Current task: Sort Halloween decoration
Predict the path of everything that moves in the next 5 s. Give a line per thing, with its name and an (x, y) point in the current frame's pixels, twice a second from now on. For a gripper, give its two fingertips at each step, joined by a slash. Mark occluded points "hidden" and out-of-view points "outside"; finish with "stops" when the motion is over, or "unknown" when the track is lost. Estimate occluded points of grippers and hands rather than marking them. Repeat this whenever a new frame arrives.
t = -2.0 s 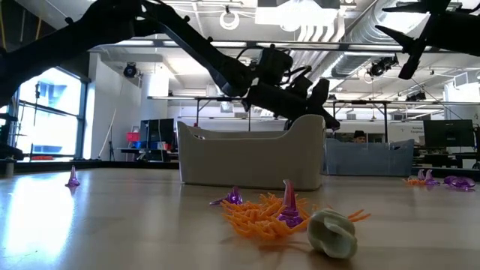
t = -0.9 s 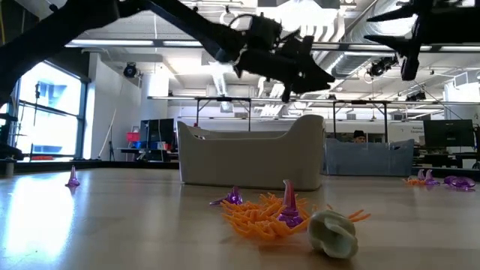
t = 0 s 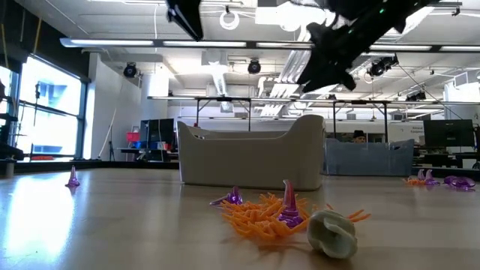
robot's left gripper: (194, 38)/(196, 36) (177, 19)/(178, 17) (162, 18)/(164, 17) (157, 20)/(160, 20) (156, 20)/(158, 20) (156, 20)/(158, 20) (155, 20)/(158, 20) (157, 20)/(159, 19) (156, 44)/(158, 43) (163, 51)/(165, 50) (165, 50)/(167, 49)
robot's right gripper: (295, 86)/(301, 93) (274, 127)/(279, 129) (268, 149)/(271, 150) (263, 153)/(265, 153) (265, 168)/(267, 167) (265, 175)/(266, 173) (267, 175)/(267, 175) (265, 148)/(265, 148) (257, 109)/(257, 109) (269, 154)/(269, 154) (271, 163)/(271, 163)

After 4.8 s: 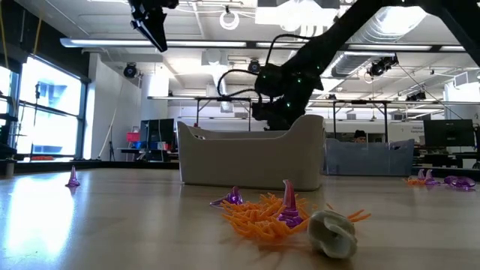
small orange decoration piece: hidden hidden hidden (205, 62) (206, 52) (209, 46) (212, 48) (213, 48) (213, 48) (216, 51) (218, 54)
robot's left gripper: (163, 51)/(165, 50) (165, 50)/(167, 49) (165, 50)/(167, 49) (168, 49)/(169, 47) (193, 32)/(196, 30) (200, 43)/(203, 40) (197, 48)/(200, 45) (198, 53)/(203, 46) (207, 54)/(213, 48) stops
robot's right gripper: (264, 162)/(264, 162) (270, 163)/(270, 163) (262, 159)/(262, 159) (213, 88)/(213, 88) (206, 43)/(206, 43) (214, 50)/(214, 50) (214, 51)/(214, 51) (213, 50)/(213, 50) (212, 49)/(212, 49) (217, 55)/(217, 55) (221, 59)/(221, 59)

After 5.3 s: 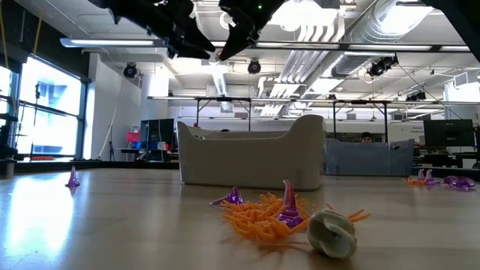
small orange decoration piece: (219, 56) (220, 60) (215, 58) (214, 57) (213, 56) (213, 55) (156, 38) (86, 17) (43, 4) hidden hidden
robot's left gripper: (211, 56)/(216, 49) (213, 55)/(216, 49) (210, 62)/(212, 56) (211, 59)/(211, 58) (210, 60)/(210, 60) (211, 59)/(211, 59) (197, 63)/(197, 63) (81, 44)/(81, 44) outside outside outside
robot's right gripper: (221, 59)/(221, 59) (224, 61)/(224, 61) (219, 56)/(219, 56) (218, 55)/(218, 55) (217, 54)/(216, 54) (217, 55)/(216, 54) (239, 73)/(242, 71) (249, 81)/(252, 82) (268, 89)/(270, 92) (265, 85)/(267, 89) (259, 80)/(261, 85)

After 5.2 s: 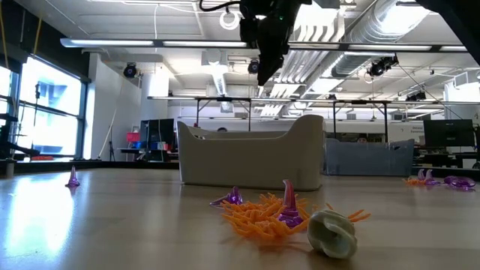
robot's left gripper: outside (126, 84)/(126, 80) (181, 90)/(182, 89) stops
robot's right gripper: (259, 80)/(261, 85) (258, 98)/(260, 103) (257, 137)/(262, 140) (267, 161)/(274, 162) (268, 161)/(274, 164) (267, 172)/(273, 174) (273, 174)/(273, 175) (274, 172)/(275, 172) (283, 161)/(287, 164) (283, 165)/(286, 166) (285, 166)/(289, 167)

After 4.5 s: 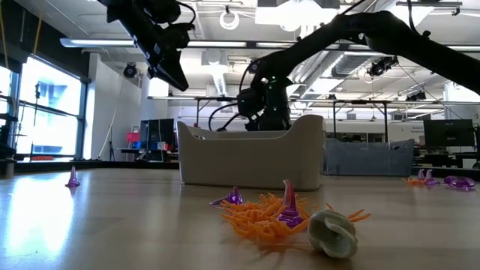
robot's left gripper: (185, 89)/(187, 87) (184, 90)/(186, 88) (185, 89)/(186, 87) (184, 89)/(186, 87) (182, 75)/(184, 72) (201, 44)/(203, 41) (212, 12)/(214, 8) (213, 7)/(215, 3) stops
robot's right gripper: (283, 165)/(286, 166) (285, 166)/(289, 167) (292, 180)/(296, 181) (295, 181)/(295, 181) (286, 156)/(286, 156) (243, 86)/(243, 87) (217, 34)/(217, 34) (213, 24)/(213, 24) (210, 18)/(210, 18) (214, 6)/(214, 6) (213, 6)/(213, 6)

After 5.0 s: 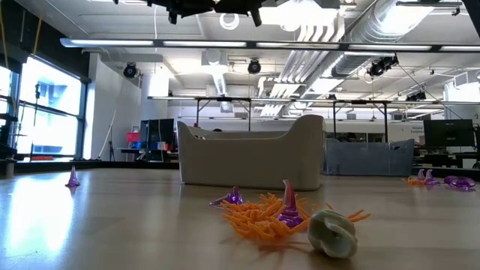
robot's left gripper: (213, 8)/(214, 5) (213, 6)/(215, 3) (213, 5)/(215, 2) (214, 4)/(214, 4) (215, 3)/(215, 3) (215, 3)/(215, 3) (215, 3)/(215, 3) (214, 2)/(214, 2) (193, 13)/(193, 13) outside outside
robot's right gripper: (213, 6)/(213, 6) (212, 4)/(212, 4) (211, 3)/(211, 3) (211, 3)/(211, 3) (211, 3)/(211, 3) outside/(212, 6) (210, 3)/(214, 11) (216, 15)/(221, 21) (221, 25)/(226, 31) (227, 33)/(231, 40) (239, 44)/(243, 50)

